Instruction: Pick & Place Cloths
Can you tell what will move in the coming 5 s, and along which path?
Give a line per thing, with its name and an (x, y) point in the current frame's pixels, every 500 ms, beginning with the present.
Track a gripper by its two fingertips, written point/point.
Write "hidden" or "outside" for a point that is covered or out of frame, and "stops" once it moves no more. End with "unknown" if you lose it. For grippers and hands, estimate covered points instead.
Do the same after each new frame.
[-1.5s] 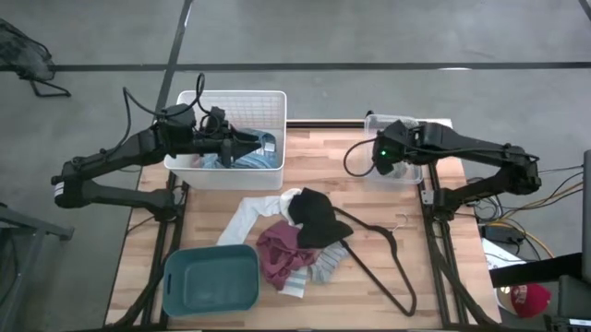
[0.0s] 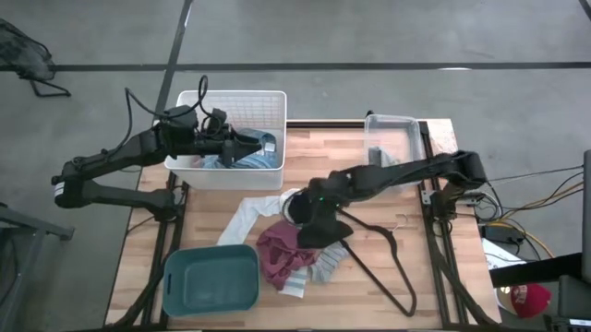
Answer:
black cloth: (318, 219) (318, 220) (318, 221) (330, 206) (359, 168) (388, 129) (389, 149) (389, 160) stops
robot's left gripper: (258, 140)/(261, 146) (258, 141)/(261, 146) (258, 141)/(261, 146) (259, 139)/(261, 144) (259, 139)/(262, 144) (259, 139)/(262, 144) (263, 140)/(266, 145) (263, 143)/(267, 147) (270, 152)/(270, 158) (280, 178)/(277, 187) (282, 216)/(279, 228)
robot's right gripper: (318, 215)/(322, 202) (316, 231)/(319, 220) (319, 228)/(319, 228) (327, 192)/(327, 192) (350, 138)/(351, 138) (398, 106)/(398, 106) (398, 131)/(399, 131) (376, 169)/(378, 169) (365, 161)/(377, 157) (355, 144)/(371, 138) (339, 153)/(352, 147)

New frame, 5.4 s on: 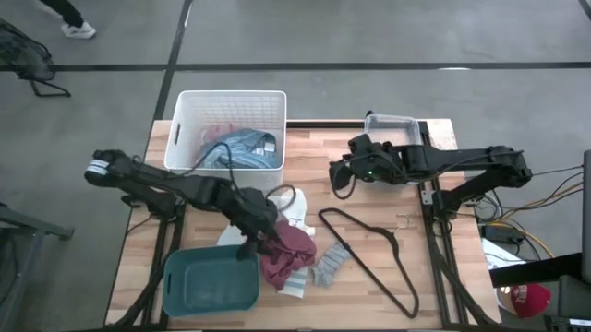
maroon cloth: (284, 252) (284, 252) (284, 252) (286, 253) (289, 252) (290, 241) (291, 228) (290, 217) (290, 213) (296, 217) (315, 204)
robot's left gripper: (279, 241)/(274, 255) (288, 237)/(285, 252) (293, 242)/(290, 257) (292, 243)/(291, 249) (300, 241)/(300, 242) (287, 217)/(287, 217) (284, 205)/(284, 206) (294, 201)/(294, 201) (302, 199)/(302, 199) (303, 197)/(303, 197) (298, 196)/(298, 198)
robot's right gripper: (330, 164)/(342, 158) (328, 165)/(340, 159) (329, 165)/(341, 158) (330, 164)/(339, 159) (332, 165)/(339, 160) (332, 176)/(336, 172) (312, 192)/(315, 186) (295, 210)/(302, 194) (273, 215)/(278, 199) (283, 209)/(284, 207) (302, 205)/(302, 205)

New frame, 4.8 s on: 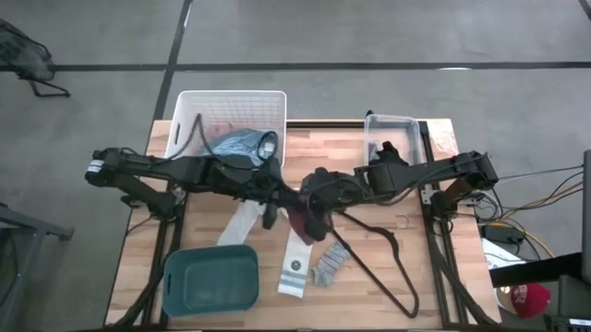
maroon cloth: (302, 216) (336, 185) (370, 154) (385, 145) (387, 149) stops
white sock with pale blue stripes: (297, 244) (297, 244) (297, 244) (297, 244) (297, 244) (297, 244) (297, 244) (297, 244) (297, 245) (295, 242) (291, 230)
robot's left gripper: (302, 200)/(302, 201) (290, 191)/(290, 195) (293, 193)/(293, 196) (294, 194)/(294, 197) (293, 195)/(293, 198) (303, 214)/(303, 216) (299, 232)/(301, 239) (306, 232)/(306, 242) (303, 228)/(304, 238) (304, 237)/(304, 237) (306, 227)/(306, 228)
robot's right gripper: (293, 207)/(293, 205) (316, 193)/(316, 193) (374, 131)/(374, 131) (393, 115)/(393, 115) (381, 141)/(391, 138) (366, 154)/(384, 148) (344, 153)/(361, 144) (342, 154)/(357, 146) (342, 153)/(356, 147) stops

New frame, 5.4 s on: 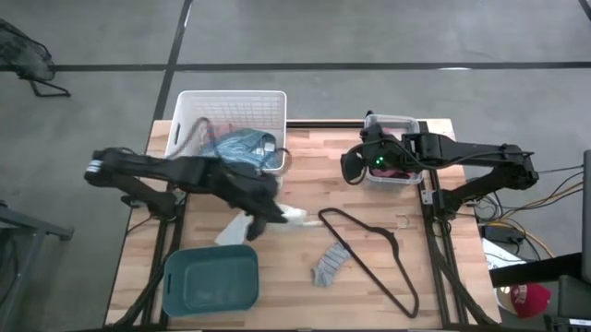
white sock with pale blue stripes: (287, 220) (224, 265) (201, 265) (206, 279) (216, 284) (223, 286) stops
robot's left gripper: (287, 220)/(286, 220) (217, 251)/(216, 251) (202, 268)/(202, 268) (209, 276)/(209, 277) (213, 264)/(215, 276) (215, 262)/(217, 275) (222, 260)/(223, 273) (247, 236)/(247, 250) (254, 227)/(253, 242) stops
robot's right gripper: (342, 156)/(354, 151) (342, 158)/(353, 153) (342, 157)/(352, 153) (341, 156)/(349, 153) (342, 158)/(347, 155) (335, 175)/(337, 173) (328, 198)/(328, 198) (315, 228)/(315, 228) (300, 236)/(300, 236) (330, 271)/(330, 271) (332, 264)/(334, 253)

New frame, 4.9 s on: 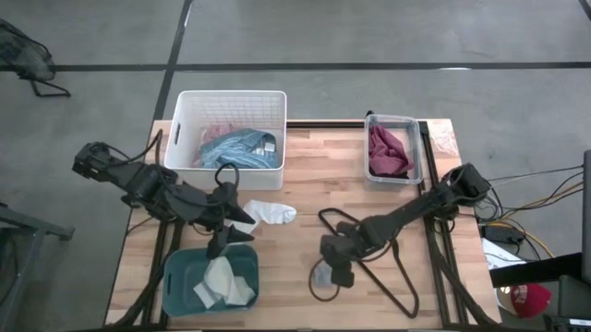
gray striped sock: (330, 263) (331, 265) (331, 265) (314, 251) (297, 236) (279, 218) (263, 208) (252, 229) (241, 250) (221, 261) (199, 270)
black clothes hanger: (375, 255) (375, 255) (376, 256) (364, 256) (357, 256) stops
robot's left gripper: (254, 222)/(254, 237) (257, 222)/(257, 236) (261, 213)/(263, 227) (261, 210)/(263, 224) (260, 206)/(263, 220) (260, 195)/(265, 208) (268, 199)/(273, 213) (271, 209)/(272, 214) (248, 247)/(248, 248) (215, 281)/(215, 282) (206, 274)/(208, 278)
robot's right gripper: (333, 266)/(334, 258) (329, 264)/(332, 250) (334, 258)/(336, 254) (317, 250)/(317, 249) (299, 236)/(299, 236) (282, 212)/(282, 212) (273, 204)/(273, 203) (275, 211)/(275, 211) (277, 216)/(277, 212) (282, 222)/(284, 214) (288, 218)/(293, 210)

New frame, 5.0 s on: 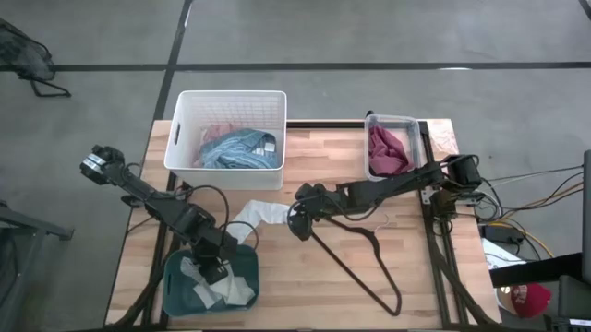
gray striped sock: (198, 270) (216, 281) stops
plain white sock: (253, 220) (253, 220) (253, 220) (252, 222) (255, 230) (274, 224) (276, 225) (268, 229) (260, 234) (249, 244) (236, 258)
robot's left gripper: (206, 274)/(209, 278) (213, 275)/(218, 287) (234, 249)/(235, 262) (243, 222)/(246, 234) (246, 211)/(249, 224) (248, 202)/(252, 217) (258, 201)/(262, 216) (266, 201)/(268, 209) (265, 218)/(265, 218) (216, 270)/(216, 270) (205, 273)/(207, 276)
robot's right gripper: (289, 218)/(293, 210) (288, 215)/(294, 207) (284, 224)/(288, 216) (285, 226)/(285, 225) (282, 226)/(282, 226) (278, 217)/(278, 217) (265, 208)/(265, 208) (263, 209)/(263, 209) (264, 210)/(264, 210) (272, 205)/(274, 196) (273, 208)/(275, 196)

